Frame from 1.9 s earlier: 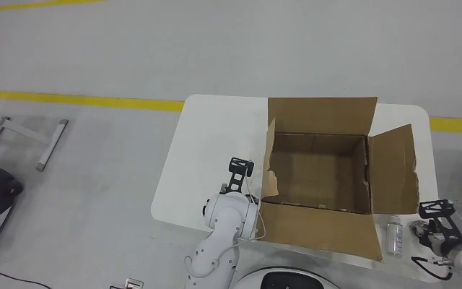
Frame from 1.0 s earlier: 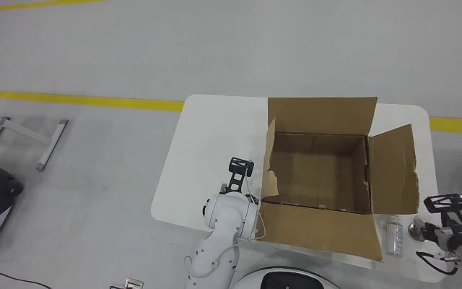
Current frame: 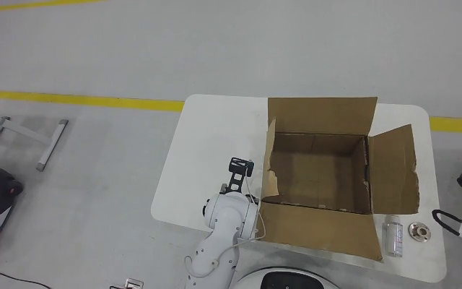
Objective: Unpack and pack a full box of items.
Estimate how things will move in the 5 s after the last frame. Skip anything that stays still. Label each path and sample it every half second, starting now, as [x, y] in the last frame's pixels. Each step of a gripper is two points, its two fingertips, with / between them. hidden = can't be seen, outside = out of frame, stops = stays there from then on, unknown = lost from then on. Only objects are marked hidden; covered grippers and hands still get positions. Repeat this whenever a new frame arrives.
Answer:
clear water bottle with blue label: hidden hidden [230, 214] [230, 214] [230, 214] [230, 214] [230, 214] [229, 213] [218, 193] [209, 167] [225, 140]
robot's left gripper: [219, 190]/[260, 203] [210, 186]/[251, 196] [191, 190]/[234, 202] [210, 197]/[250, 213] [206, 210]/[244, 227] [206, 211]/[243, 228] [205, 213]/[240, 229] [215, 217]/[231, 224] [207, 203]/[224, 207] [196, 181]/[215, 183] [209, 151]/[230, 157]
robot's right gripper: outside outside outside outside outside outside outside outside outside [435, 167]/outside [406, 176]/[428, 176]

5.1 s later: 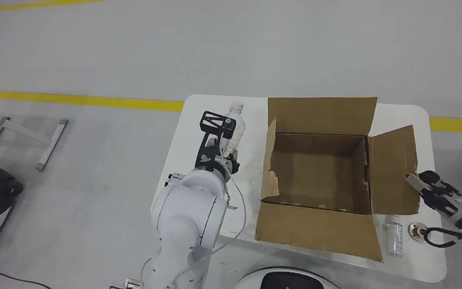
cardboard box: [328, 176] [327, 177] [320, 177] [315, 179] [321, 180] [324, 179] [324, 176] [319, 175] stops
clear water bottle with blue label: [230, 134] [245, 130] [261, 121] [307, 131] [304, 141] [302, 157] [292, 167] [284, 168] [279, 176] [276, 176] [273, 176]
robot's left gripper: [213, 146]/[235, 153] [228, 141]/[251, 150] [243, 131]/[266, 141] [289, 140]/[311, 150] [288, 152]/[309, 162] [290, 166]/[310, 174] [281, 177]/[299, 181] [275, 178]/[293, 179] [260, 176]/[299, 178] [259, 166]/[301, 172] [261, 155]/[308, 167]
robot's right gripper: [405, 176]/[420, 177] [411, 182]/[411, 182] [402, 182]/[403, 182] [396, 185]/[397, 185] [401, 184]/[402, 184] [403, 182]/[403, 182] [408, 176]/[408, 176] [403, 176]/[404, 176] [407, 176]/[407, 175] [402, 180]/[402, 180] [395, 176]/[415, 177]

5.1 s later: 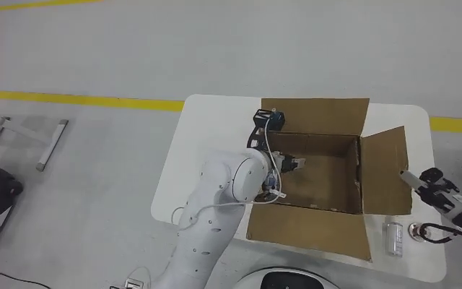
small spray bottle: [394, 234] [394, 234] [394, 234] [394, 234] [394, 234] [394, 234] [394, 234] [404, 222] [417, 207] [430, 192] [439, 184]
robot's left gripper: [259, 150]/[306, 164] [224, 134]/[272, 141] [205, 142]/[252, 144] stops
robot's right gripper: [400, 174]/[426, 175] [455, 172]/outside [446, 216]/[446, 216] [439, 214]/[440, 214] [412, 231]/[429, 233] [396, 237]/[427, 239] [386, 239]/[420, 240] [384, 240]/[412, 240] [394, 237]/[404, 238] [424, 199]/[434, 200] [460, 183]/outside

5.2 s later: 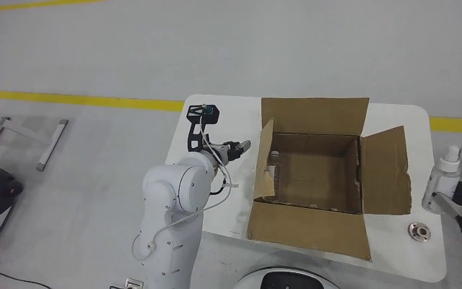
small spray bottle: [443, 181] [406, 184] [362, 177] [327, 175] [316, 173] [307, 171] [292, 172] [288, 174] stops
robot's left gripper: [205, 142]/[252, 144] [205, 142]/[252, 144] [204, 144]/[250, 148] [195, 161]/[241, 167] stops
robot's right gripper: [436, 192]/[445, 186] [419, 197]/[427, 190] [357, 187]/[366, 182] [327, 185]/[336, 182] [311, 180]/[319, 177] [304, 178]/[311, 176] [288, 178]/[295, 177] [284, 180]/[291, 180] [280, 180]/[296, 179] [289, 165]/[314, 162] [392, 149]/[392, 149]

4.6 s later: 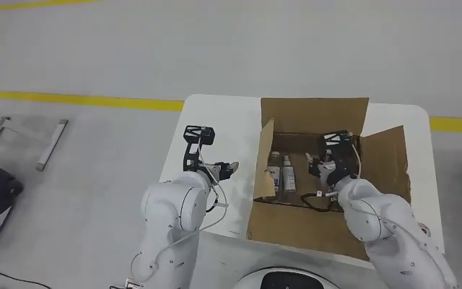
robot's right gripper: [302, 156]/[322, 153] [409, 152]/[410, 152] [421, 157]/[421, 157] outside [438, 219]/[438, 218] [441, 220]/[441, 220] [424, 234]/[450, 228] [415, 237]/[440, 231] [414, 235]/[436, 230] [416, 234]/[430, 231] [421, 228]/[429, 226]

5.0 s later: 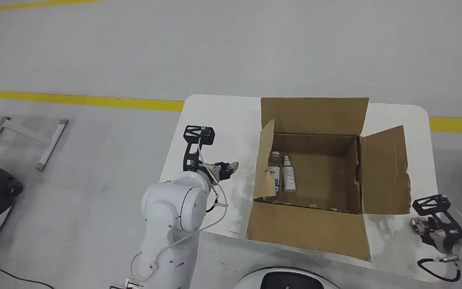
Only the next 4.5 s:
round metal flange: [422, 226] [444, 191] [417, 179] [406, 178] [358, 161] [323, 165] [323, 165] [313, 170] [306, 171] [305, 172]
robot's right gripper: [421, 228]/[429, 226] [459, 178]/outside [416, 182]/[423, 176] [407, 182]/[414, 176] [356, 161]/[362, 156] [320, 164]/[326, 161] [321, 163]/[327, 161] [313, 172]/[318, 170] [303, 172]/[309, 170] [298, 173]/[311, 167]

